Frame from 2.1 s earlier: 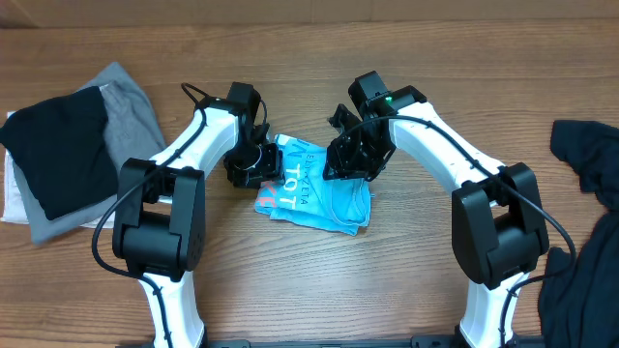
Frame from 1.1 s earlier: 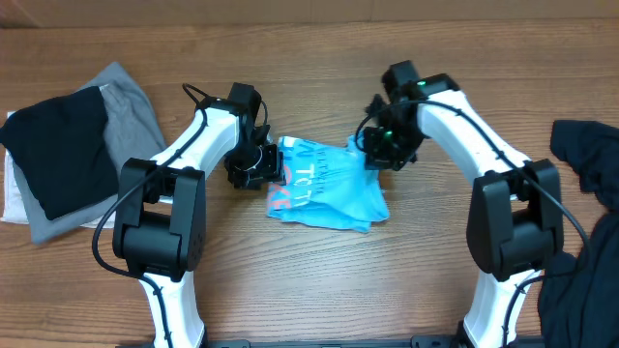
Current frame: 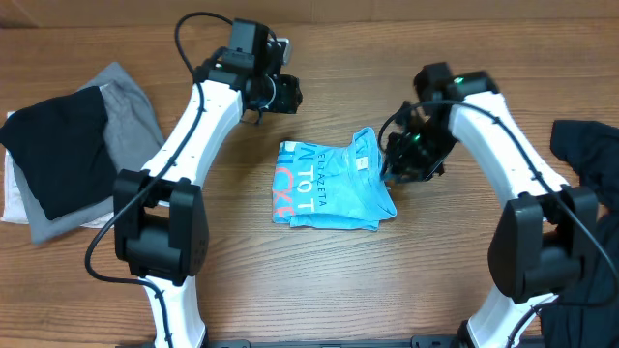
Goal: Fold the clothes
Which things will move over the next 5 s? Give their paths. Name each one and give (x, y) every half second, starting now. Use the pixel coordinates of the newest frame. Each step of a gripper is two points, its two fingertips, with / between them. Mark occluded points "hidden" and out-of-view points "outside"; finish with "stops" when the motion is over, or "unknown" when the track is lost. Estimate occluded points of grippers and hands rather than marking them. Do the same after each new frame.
light blue printed t-shirt: (333, 185) (330, 186) (330, 192) (330, 199) (327, 202) (315, 190) (303, 178) (179, 120) (123, 137) (79, 142) (74, 144)
robot's left gripper: (280, 98)/(301, 99) (292, 154)/(311, 155) (263, 204)/(287, 203) (263, 158)/(304, 151) (300, 156)/(335, 158) (336, 187)/(345, 188) (297, 148)/(298, 148) (174, 100)/(175, 100) (101, 112)/(102, 111) (51, 114)/(53, 113) (10, 140)/(45, 112)
robot's right gripper: (381, 180)/(394, 182) (367, 222)/(378, 224) (380, 192)/(395, 192) (398, 171)/(420, 170) (401, 166)/(424, 165) (409, 166)/(433, 166) (426, 159)/(450, 162) (452, 156)/(477, 161) stops

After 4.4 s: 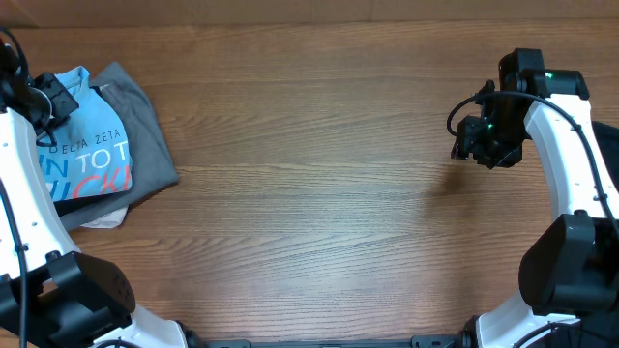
light blue printed t-shirt: (80, 141) (75, 144) (70, 146) stops
robot's left gripper: (57, 115)/(58, 114) (25, 127)/(40, 115) outside/(15, 107) (38, 137)/(38, 136) (31, 165)/(57, 138) (6, 149)/(39, 116) (44, 110)/(94, 80) (140, 162)/(195, 149) (120, 164)/(180, 152) (145, 224)/(199, 213) (153, 230)/(204, 219)
robot's right gripper: (452, 157)/(477, 161) (452, 157)/(477, 161) (452, 157)/(477, 161) (452, 157)/(477, 162) (452, 161)/(477, 166) (449, 160)/(481, 166) (432, 134)/(474, 143) (441, 111)/(485, 121) (469, 111)/(523, 118) (465, 184)/(519, 193) (459, 184)/(511, 194)

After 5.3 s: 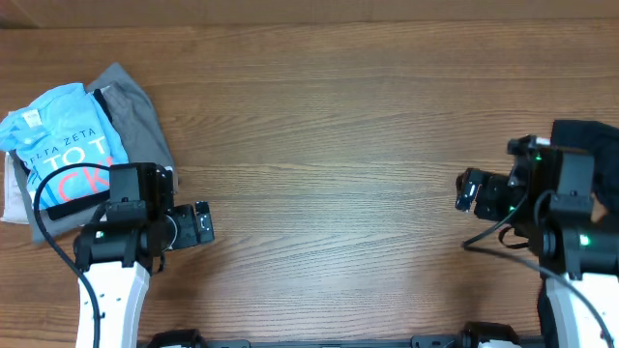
robot's left gripper: (156, 232)/(206, 221) (159, 235)/(208, 224) (159, 235)/(208, 224) (159, 235)/(208, 224) (159, 235)/(208, 224) (160, 232)/(212, 224) (169, 199)/(221, 199) (172, 205)/(223, 205) (163, 207)/(214, 203) stops
robot's right gripper: (459, 177)/(511, 186) (461, 176)/(514, 176) (442, 194)/(494, 186) (434, 200)/(483, 193) stops

